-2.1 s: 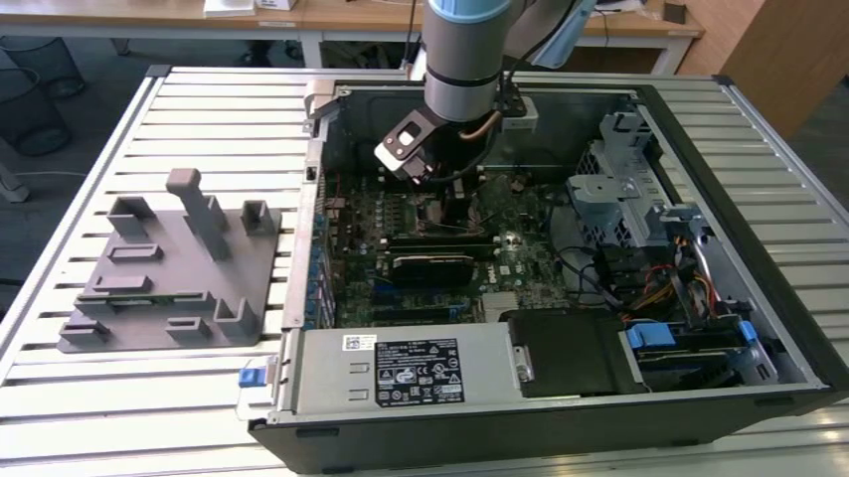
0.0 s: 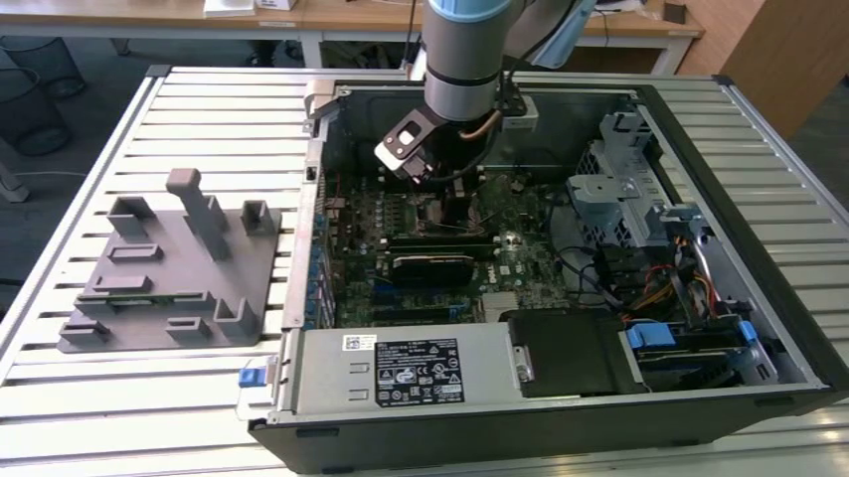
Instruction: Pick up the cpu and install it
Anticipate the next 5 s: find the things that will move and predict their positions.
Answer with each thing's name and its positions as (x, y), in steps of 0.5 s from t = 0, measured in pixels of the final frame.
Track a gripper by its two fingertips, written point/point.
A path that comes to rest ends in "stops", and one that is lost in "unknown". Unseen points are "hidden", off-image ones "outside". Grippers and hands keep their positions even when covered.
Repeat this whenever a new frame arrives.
gripper: (447, 234)/(443, 206) (448, 231)/(443, 204) (447, 225)/(444, 207) (446, 219)/(445, 211) (446, 214)/(446, 214) stops

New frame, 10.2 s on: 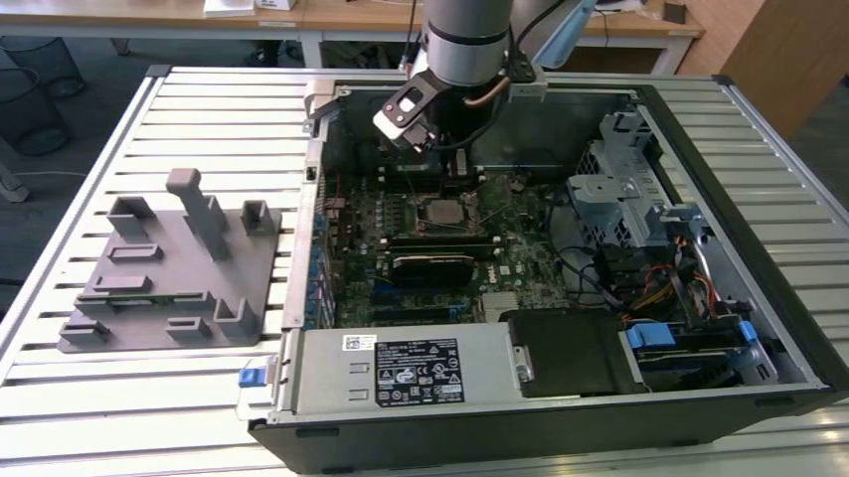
gripper: (447, 202)/(447, 202) (447, 202)/(447, 201) (447, 201)/(447, 201) (447, 201)/(447, 200) (447, 200)/(447, 200) (448, 200)/(447, 199) (448, 199)/(448, 199) (448, 199)/(448, 198) (448, 197)/(448, 197) (449, 191)/(449, 191) (450, 183)/(449, 183)

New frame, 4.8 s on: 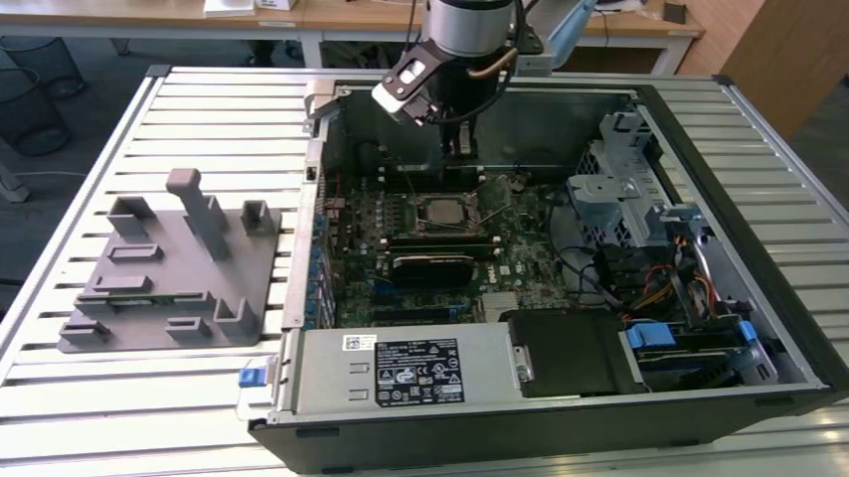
gripper: (449, 186)/(449, 185) (450, 183)/(450, 182) (450, 186)/(450, 186) (451, 186)/(451, 186) (455, 186)/(455, 186) (456, 186)/(456, 186) (458, 186)/(458, 186) (461, 186)/(461, 186) (465, 186)/(465, 186) (471, 186)/(470, 186) (472, 186)/(472, 186)

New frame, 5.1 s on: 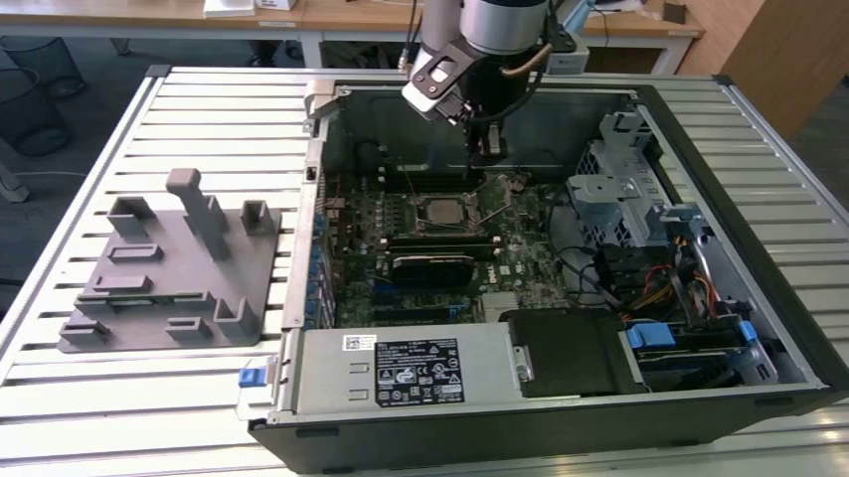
gripper: (472, 186)/(472, 186) (478, 186)/(478, 186) (488, 187)/(488, 186) (500, 186)/(500, 186) (511, 186)/(511, 185) (518, 186)/(518, 185) (521, 188)/(521, 188) (519, 193)/(519, 192) stops

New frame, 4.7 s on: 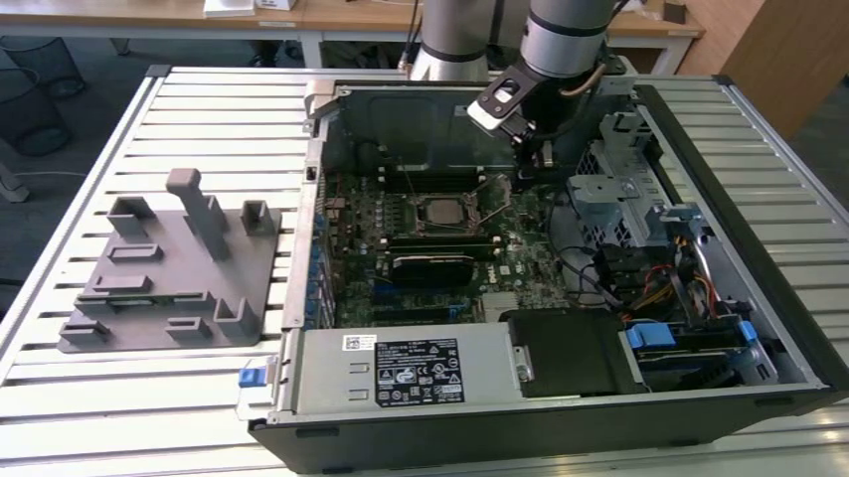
metal CPU socket load plate: (492, 197) (491, 197) (490, 196) (490, 196) (487, 196) (483, 194) (481, 194) (478, 193) (476, 193) stops
gripper: (517, 194)/(517, 193) (516, 194)/(515, 193) (514, 194)/(514, 194) (513, 194)/(513, 194) (504, 194)/(504, 194) (501, 194)/(501, 194) (498, 194)/(498, 194) (497, 194)/(497, 194) (496, 194)/(496, 194) (489, 195)/(489, 194) (480, 195)/(480, 195)

